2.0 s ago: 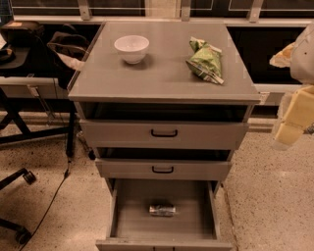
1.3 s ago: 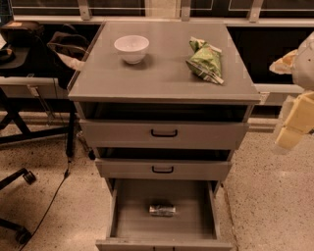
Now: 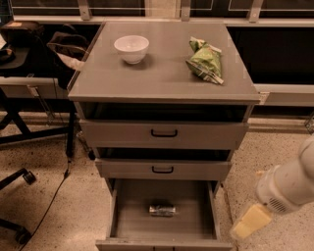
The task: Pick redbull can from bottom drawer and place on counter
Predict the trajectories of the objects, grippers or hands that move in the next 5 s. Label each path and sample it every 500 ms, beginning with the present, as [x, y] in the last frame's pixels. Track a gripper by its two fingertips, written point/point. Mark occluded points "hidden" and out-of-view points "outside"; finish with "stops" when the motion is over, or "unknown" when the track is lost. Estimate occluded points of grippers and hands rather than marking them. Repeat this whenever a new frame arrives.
gripper: [234, 235]/[258, 174] [225, 248]/[249, 190] [224, 248]/[246, 189] [213, 240]/[224, 183] [198, 232]/[207, 174] [187, 226]/[199, 169] [189, 227]/[203, 171] [187, 225]/[202, 175] [184, 225]/[199, 179] [183, 225]/[199, 180] [181, 224]/[198, 182]

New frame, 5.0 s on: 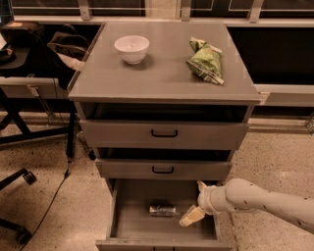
gripper: [181, 224]/[198, 182] [179, 224]/[196, 185] [176, 225]/[193, 189] [174, 226]/[191, 191] [173, 226]/[190, 192] [168, 225]/[186, 194] [163, 224]/[180, 195] [161, 223]/[178, 195] [159, 223]/[177, 197] [158, 224]/[176, 198] [158, 222]/[174, 200]

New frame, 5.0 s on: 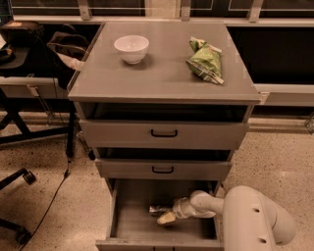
silver Red Bull can: [162, 210] [160, 210] [159, 210] [159, 209] [159, 207] [161, 202] [162, 197] [161, 194] [159, 191] [160, 184] [167, 169]
gripper: [158, 222]/[174, 200] [161, 216]/[170, 204] [161, 215]/[168, 206] [161, 214]/[168, 206] [161, 214]/[168, 205] [164, 209]/[170, 199] [165, 205]/[172, 194] [165, 203]/[171, 191] [164, 200]/[169, 187] [166, 194]/[171, 179] [173, 182]/[178, 164]

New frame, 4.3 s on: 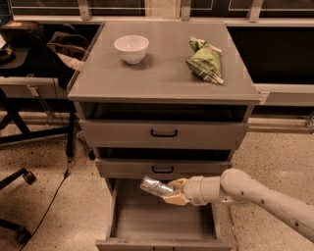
silver Red Bull can: [158, 188] [164, 174] [171, 160] [173, 142] [168, 117] [167, 112] [163, 94] [156, 80] [150, 73] [145, 68] [144, 67]
gripper: [163, 198]/[168, 184] [171, 186]/[176, 169] [179, 175]/[183, 155] [182, 159]/[187, 137] [177, 135]/[183, 113] [175, 131]/[181, 108] [171, 113]/[178, 91] [164, 97]/[171, 78] [158, 88]/[165, 70] [153, 82]/[160, 65] [152, 80]/[159, 64]

